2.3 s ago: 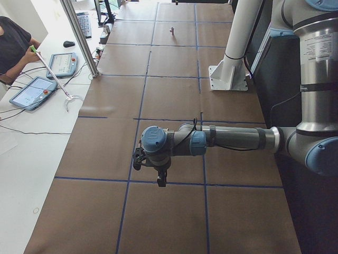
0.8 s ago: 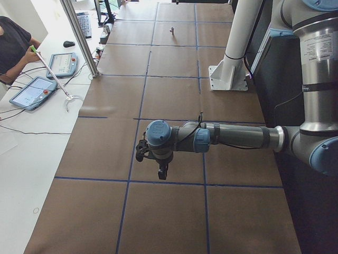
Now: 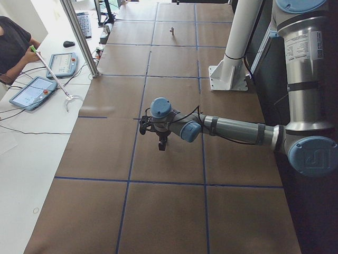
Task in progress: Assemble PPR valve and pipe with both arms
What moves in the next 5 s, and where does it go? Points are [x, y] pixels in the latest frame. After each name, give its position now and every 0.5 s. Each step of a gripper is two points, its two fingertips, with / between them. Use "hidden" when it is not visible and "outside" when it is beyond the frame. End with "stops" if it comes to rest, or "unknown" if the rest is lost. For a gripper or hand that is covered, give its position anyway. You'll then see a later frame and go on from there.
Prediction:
white and brass PPR valve: [165, 135] [165, 135] [165, 135] [165, 135] [164, 126] [163, 112] [163, 98] [169, 78] [172, 71] stops
robot's left gripper: [164, 148]/[166, 132] [163, 139]/[165, 125] [165, 138]/[167, 125] [166, 138]/[168, 128] [167, 135]/[168, 130] [164, 125]/[165, 120] [165, 100]/[166, 95] [174, 75]/[174, 71] [174, 70]/[174, 67] stops

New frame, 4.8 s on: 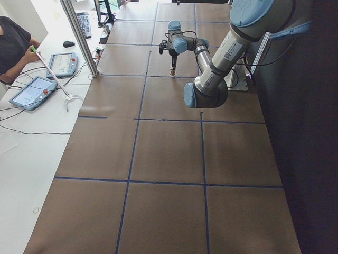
robot's left gripper: [175, 69]/[175, 66] [175, 69]/[175, 66] [175, 68]/[175, 62] [175, 63]/[175, 54] [175, 63]/[176, 54] [175, 63]/[176, 54] [176, 63]/[176, 53] [176, 64]/[177, 54] [176, 67]/[177, 57] [179, 74]/[179, 64] [180, 81]/[180, 71]
robot's right gripper: [179, 4]/[177, 2] [179, 4]/[177, 2] [179, 5]/[177, 2] [176, 11]/[175, 8] [173, 24]/[173, 20] [173, 30]/[173, 26] [174, 32]/[173, 29] [173, 31]/[173, 30] [168, 36]/[168, 35] [169, 50]/[170, 49] [172, 59]/[173, 58]

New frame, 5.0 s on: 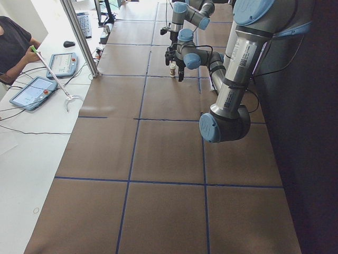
robot's left gripper: [180, 81]/[180, 71] [180, 83]/[180, 73] [181, 83]/[180, 73] [181, 82]/[180, 73] [181, 82]/[180, 73] [181, 82]/[180, 72] [180, 82]/[180, 72] [180, 88]/[180, 78] [177, 101]/[180, 91] [174, 119]/[180, 107] [171, 156]/[178, 140]
robot's right gripper: [172, 59]/[173, 58] [172, 63]/[173, 61] [172, 62]/[174, 61] [173, 62]/[174, 61] [174, 63]/[175, 62] [173, 64]/[176, 61] [172, 60]/[176, 56] [170, 42]/[173, 37] [170, 20]/[170, 15] [172, 4]/[171, 0] [176, 1]/outside

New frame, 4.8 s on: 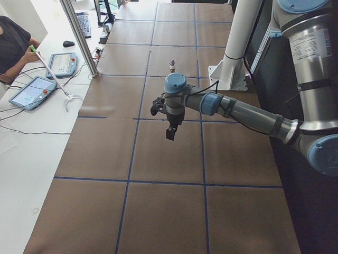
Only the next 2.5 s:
robot's left gripper: [172, 140]/[179, 126] [172, 182]/[178, 164] [171, 185]/[176, 166] [164, 176]/[169, 158] stops

